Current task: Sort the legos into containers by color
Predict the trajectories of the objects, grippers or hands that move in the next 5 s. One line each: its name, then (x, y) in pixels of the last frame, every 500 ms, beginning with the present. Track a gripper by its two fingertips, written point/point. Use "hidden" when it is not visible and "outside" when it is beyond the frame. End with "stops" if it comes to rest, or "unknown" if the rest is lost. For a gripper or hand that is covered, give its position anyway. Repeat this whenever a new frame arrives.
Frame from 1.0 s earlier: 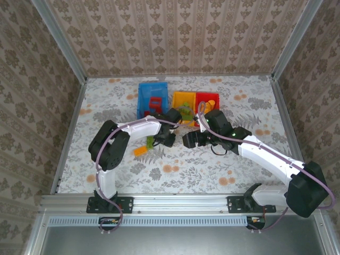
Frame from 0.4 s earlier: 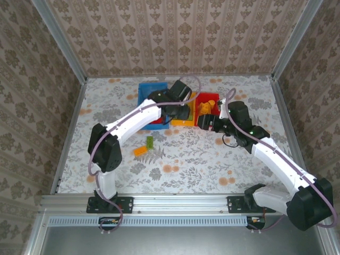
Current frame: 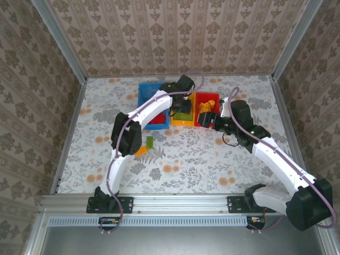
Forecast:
orange lego brick: (140, 151) (140, 151) (140, 151) (140, 151) (140, 151) (141, 152) (161, 140) (196, 113) (211, 113) (211, 115) hidden
robot's left gripper: (182, 110)/(187, 110) (179, 110)/(188, 111) (138, 118)/(149, 115) (113, 150)/(122, 144) (108, 156)/(118, 150) (107, 156)/(117, 151) (116, 148)/(126, 144) (160, 126)/(171, 126) (186, 109)/(196, 112) (183, 115)/(193, 117) (146, 140)/(160, 138)
robot's right gripper: (199, 117)/(211, 120) (194, 125)/(207, 125) (159, 163)/(167, 150) (140, 160)/(144, 143) (138, 158)/(140, 145) (139, 155)/(140, 150) (150, 154)/(152, 148) (197, 115)/(202, 113) (208, 106)/(213, 107) (207, 107)/(217, 108) (180, 134)/(192, 127)

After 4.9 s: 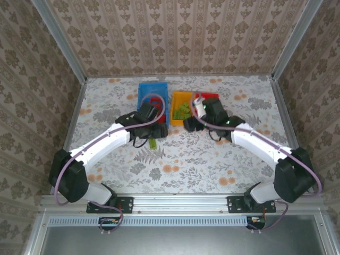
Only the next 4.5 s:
long green lego brick: (152, 142) (152, 142) (152, 142) hidden hidden (181, 112) stops
robot's left gripper: (151, 133)/(164, 132) (145, 147)/(159, 145) (149, 145)/(155, 144) (165, 126)/(170, 126) (181, 107)/(186, 108) (178, 112)/(187, 113) (156, 109)/(176, 108) (94, 135)/(114, 129) (93, 137)/(111, 134) (100, 126)/(119, 124)
robot's right gripper: (186, 121)/(199, 116) (173, 145)/(184, 136) (175, 145)/(186, 136) (197, 122)/(211, 119) (202, 110)/(216, 111) (205, 111)/(219, 112) (207, 112)/(224, 112) (239, 122)/(260, 126) (233, 123)/(252, 125) (232, 119)/(250, 121)

